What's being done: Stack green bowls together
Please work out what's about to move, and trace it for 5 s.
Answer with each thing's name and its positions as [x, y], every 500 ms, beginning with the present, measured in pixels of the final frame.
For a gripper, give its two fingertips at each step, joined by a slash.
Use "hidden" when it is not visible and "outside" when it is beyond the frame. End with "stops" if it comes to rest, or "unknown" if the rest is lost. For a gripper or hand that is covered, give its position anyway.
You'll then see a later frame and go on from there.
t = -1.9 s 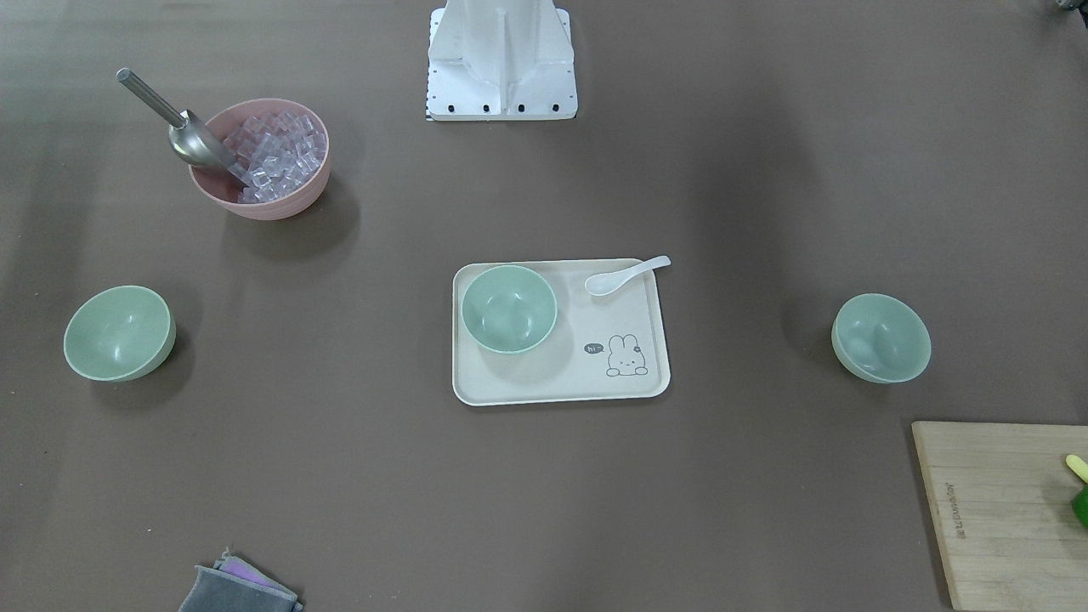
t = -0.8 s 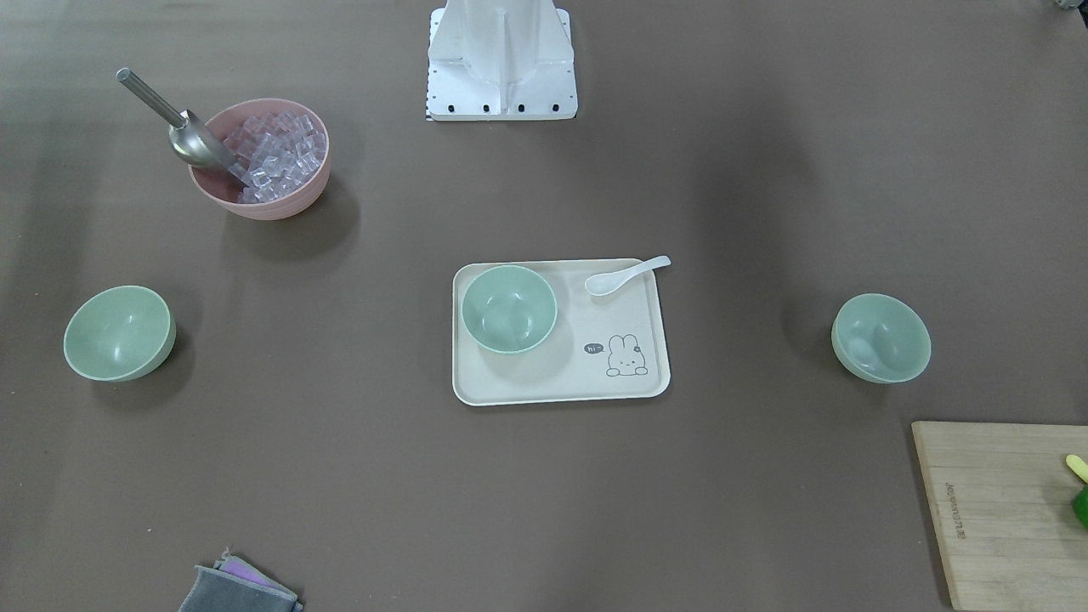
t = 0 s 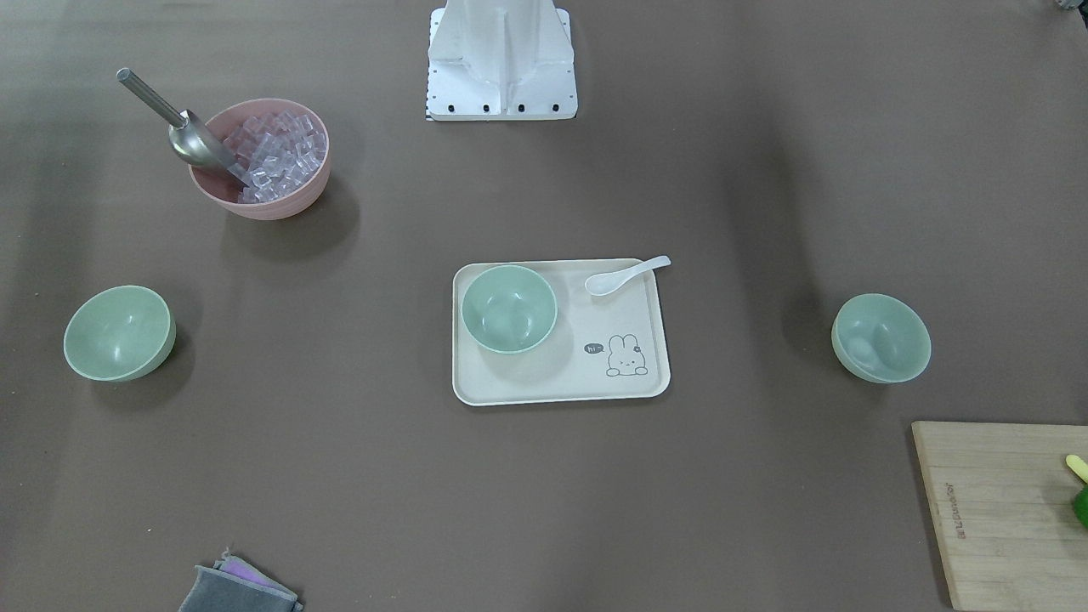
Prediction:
green bowl: [881, 338] [881, 338] [881, 338] [881, 338] [881, 338] [881, 338] [881, 338] [881, 338] [879, 338] [878, 336] [841, 328]
robot's left gripper: outside outside/[1066, 259] [1046, 328]/[984, 327] [986, 353]/[929, 356] [954, 356]/[918, 357] [936, 352]/[909, 349] [935, 344]/[913, 342] [928, 343]/[913, 342] [921, 343]/[907, 342] [916, 342]/[910, 341] [906, 339]/[903, 339]

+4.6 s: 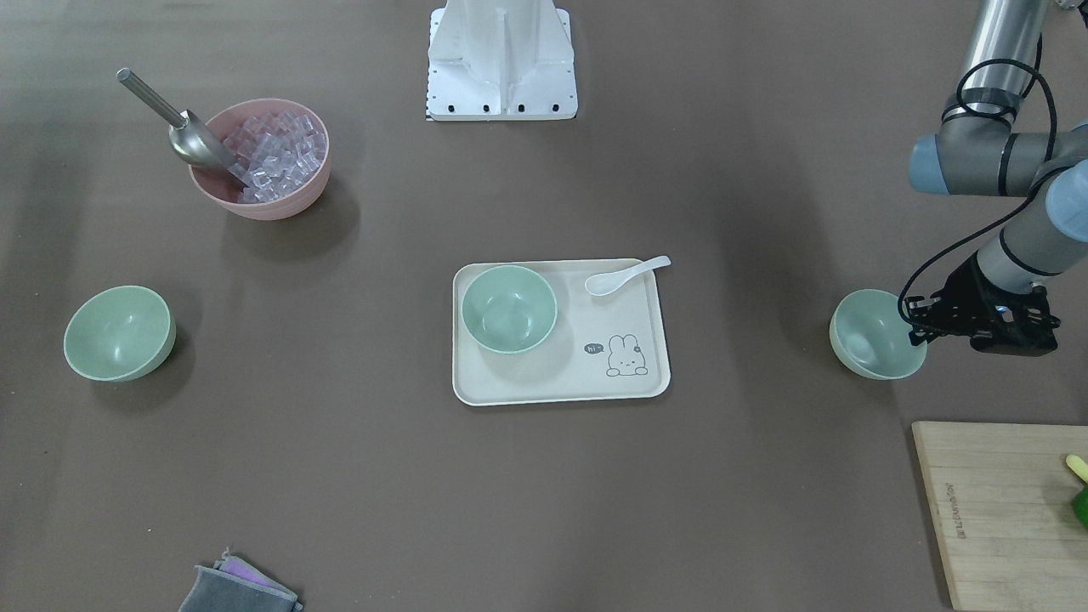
green bowl: [877, 335] [826, 325] [774, 316] [723, 306] [649, 304] [575, 301] [501, 299] stops
robot's left gripper: [914, 341]/[911, 341] [901, 337]/[898, 336] [815, 313]/[811, 313] [672, 283]/[669, 283] [584, 272]/[581, 272] [561, 272]/[557, 273] [549, 288]/[546, 288] [547, 297]/[544, 298] [550, 298]/[547, 299] stops

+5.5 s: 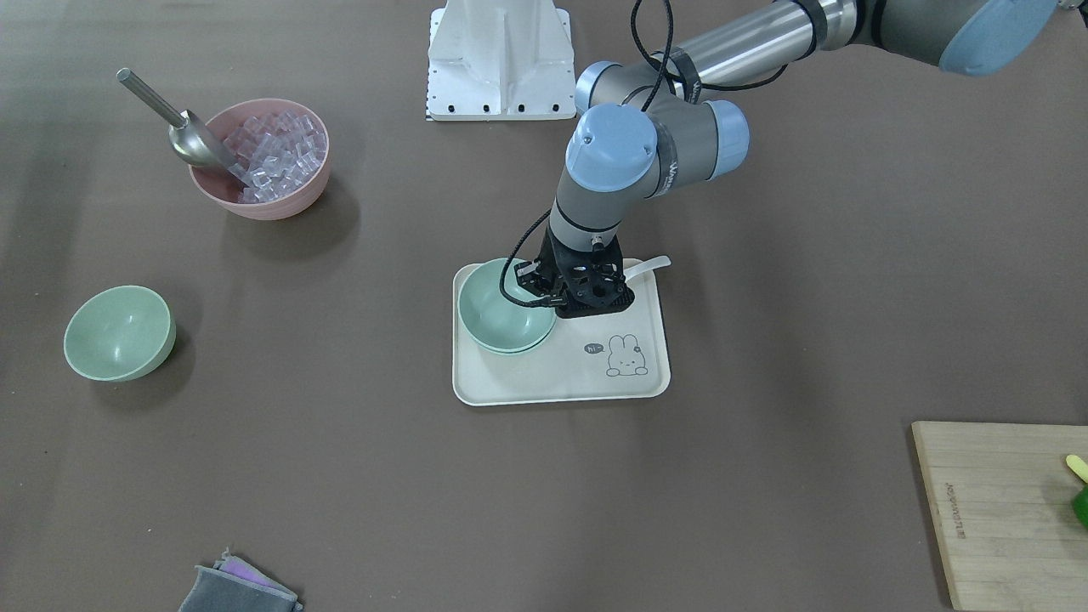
robot's left gripper: [554, 300]/[551, 300] [551, 297]/[548, 298] [549, 297]/[546, 298] [549, 297]/[544, 298] [557, 295]/[533, 297] [574, 285]/[530, 288] [684, 238]/[617, 240] [944, 255]/[864, 247] outside outside outside
robot's right gripper: outside outside outside outside outside outside outside outside [30, 304]/outside [83, 338]/[17, 331] [95, 341]/[37, 335]

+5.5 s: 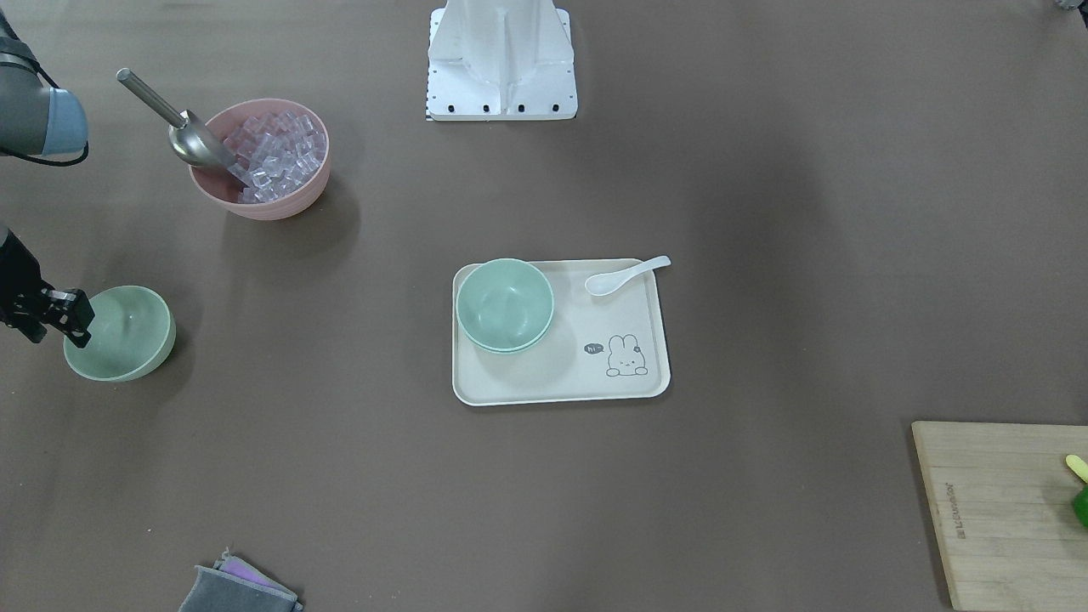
green bowl: [119, 333] [119, 333] [120, 333] [126, 336] [133, 338] [176, 329] [287, 304] [408, 289] [466, 290] [484, 292] [503, 293]
robot's right gripper: [88, 344]/[43, 339] [91, 337]/[59, 333] [91, 331]/[66, 329] [83, 331]/[74, 330] [86, 337]/[82, 337] [112, 334]/[108, 333] [230, 304]/[226, 304] [354, 287]/[350, 287] [418, 287]/[414, 286] [449, 295]/[446, 294] [463, 295]/[459, 294]

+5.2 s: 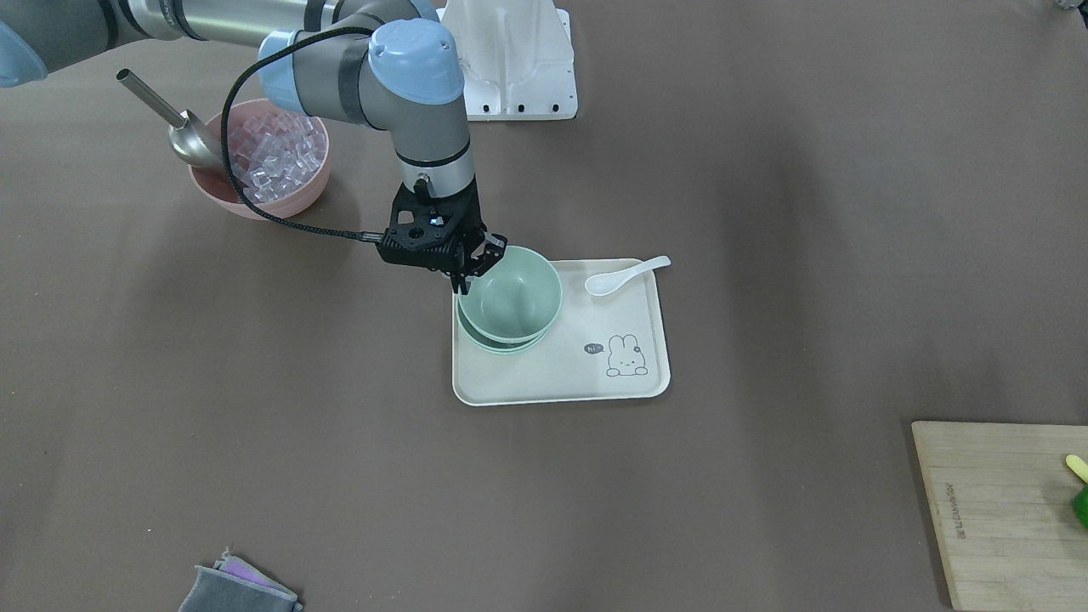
robot's right gripper: [465, 292]/[461, 292] [462, 290]/[459, 290] [458, 292]/[455, 292] [458, 294]/[455, 294] [465, 303]/[462, 303] [472, 301]/[461, 300] [492, 299]/[435, 295] [419, 311]/[347, 308] [195, 302]/[103, 306] outside outside

